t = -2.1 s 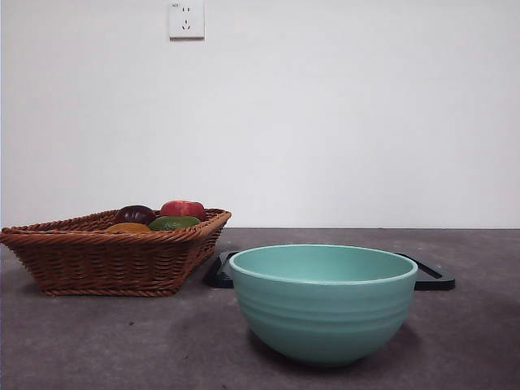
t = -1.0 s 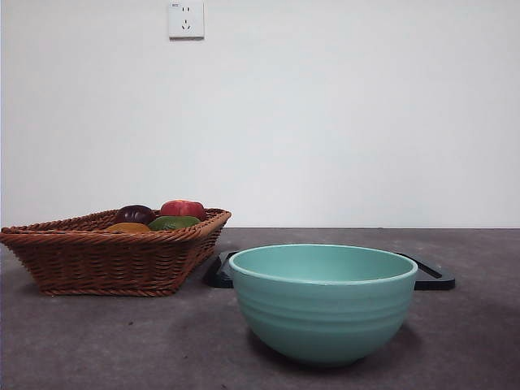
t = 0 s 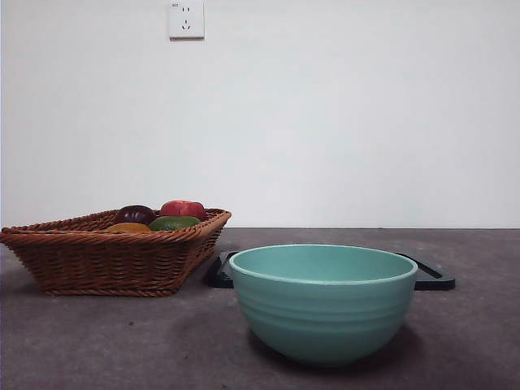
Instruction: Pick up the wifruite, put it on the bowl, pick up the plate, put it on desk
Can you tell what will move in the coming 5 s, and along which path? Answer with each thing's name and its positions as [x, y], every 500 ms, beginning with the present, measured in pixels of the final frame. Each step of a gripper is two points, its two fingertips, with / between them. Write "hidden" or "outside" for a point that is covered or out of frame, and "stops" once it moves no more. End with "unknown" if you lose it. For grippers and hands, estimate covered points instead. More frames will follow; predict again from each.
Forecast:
brown kiwi fruit: [128, 240] [128, 240] [128, 240] [128, 240] [128, 240] [128, 240] [128, 240] [128, 240] [138, 216] [225, 127] [320, 251]
left gripper: outside outside outside outside outside [42, 72]/[107, 16] [78, 158]/[142, 142] [94, 230]/[149, 229] [114, 217]/[156, 215] [193, 123]/[251, 118] [286, 241]/[349, 250]

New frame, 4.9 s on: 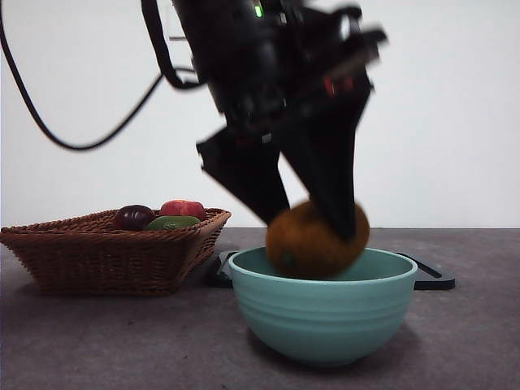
brown kiwi fruit: [318, 241] [328, 290] [332, 300] stops
left gripper: [284, 230]/[349, 238] [292, 286]/[351, 295] [296, 284]/[369, 290] [271, 72]/[335, 27] outside [33, 41]/[70, 0] [39, 44]/[73, 0] [42, 43]/[75, 0] stops
right gripper: outside outside outside outside outside outside outside [481, 16]/[518, 65] [416, 132]/[469, 177] [364, 227]/[404, 244] [355, 266]/[375, 270]

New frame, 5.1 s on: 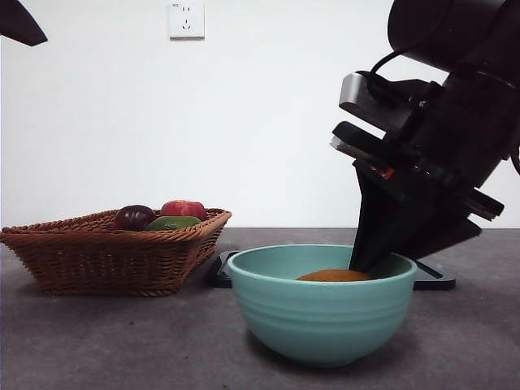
brown kiwi fruit: [333, 301] [319, 274] hidden hidden [322, 239] [323, 245] hidden hidden hidden hidden hidden
teal bowl: [322, 302] [305, 275] [301, 190] [313, 217] [313, 239] [314, 246] stops
left gripper: [43, 43]/[75, 0] [43, 43]/[75, 0] [43, 43]/[75, 0] [43, 43]/[75, 0] [43, 43]/[75, 0] [43, 43]/[75, 0] [43, 43]/[75, 0] [48, 40]/[79, 0] [60, 34]/[89, 0] [65, 32]/[93, 0] [65, 32]/[93, 0]
right gripper: [354, 272]/[370, 275] [347, 249]/[358, 251] [342, 174]/[351, 177] [347, 204]/[356, 206] [346, 226]/[353, 229] [345, 232]/[355, 235] [340, 217]/[363, 222] [358, 142]/[381, 148] [402, 57]/[427, 71] [464, 40]/[488, 59] [500, 59]/[518, 80]

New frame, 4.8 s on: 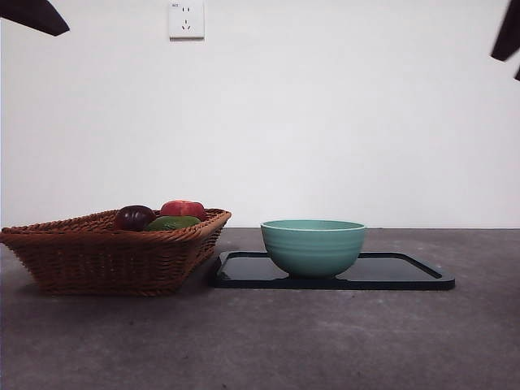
brown kiwi fruit: hidden hidden hidden hidden hidden hidden hidden hidden hidden [326, 145] [243, 30]
left gripper: [65, 32]/[93, 0] [65, 32]/[93, 0] [65, 32]/[93, 0] [90, 17]/[121, 0] [191, 58]/[228, 32] [270, 119]/[309, 96] [292, 205]/[326, 204] [303, 240]/[334, 238] [306, 245]/[331, 243] [309, 164]/[335, 158] outside

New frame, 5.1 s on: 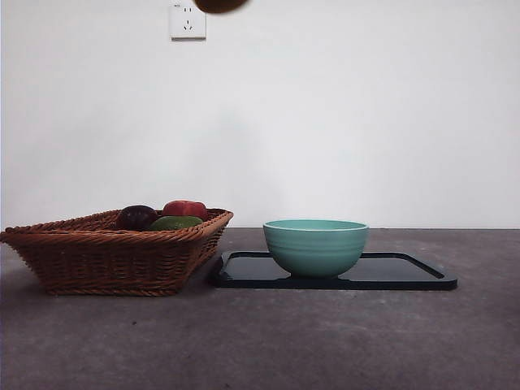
brown kiwi fruit: [221, 0] hidden [102, 161] [117, 239] stops
left gripper: outside outside [79, 149]/[121, 148] [94, 234]/[133, 233] [88, 138]/[144, 121] [71, 72]/[125, 21] [64, 60]/[116, 0] stops
right gripper: outside [517, 71]/[518, 92] [511, 69]/[518, 90] [506, 67]/[518, 89] [498, 63]/[517, 85] [494, 61]/[515, 84] [492, 60]/[514, 84] [437, 56]/[483, 88] [366, 117]/[407, 133] [341, 207]/[379, 218] [345, 227]/[363, 230]

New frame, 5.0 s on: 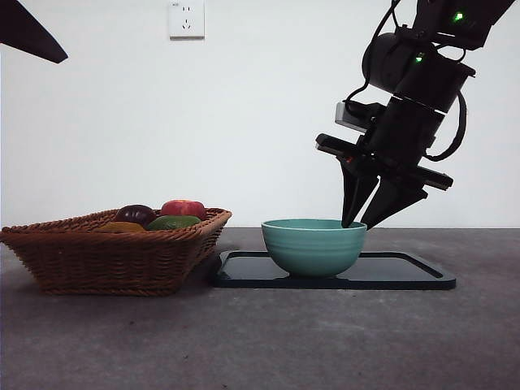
teal bowl: [314, 247] [314, 244] [324, 147] [376, 79] [343, 240] [326, 286] [323, 294] stops
left gripper: [64, 60]/[116, 0] [64, 60]/[116, 0] [64, 60]/[116, 0] [64, 60]/[116, 0] [64, 60]/[116, 0] [64, 60]/[116, 0] [64, 60]/[116, 0] [64, 60]/[116, 0] [66, 57]/[114, 0] [74, 38]/[94, 14] [78, 30]/[85, 21]
right gripper: [344, 227]/[363, 230] [350, 227]/[359, 229] [364, 131]/[372, 133] [428, 50]/[442, 54] [390, 210]/[401, 214] [373, 252]/[384, 252] [369, 211]/[410, 221] [417, 88]/[456, 127] [446, 16]/[482, 69] [455, 31]/[472, 54] [460, 39]/[467, 47]

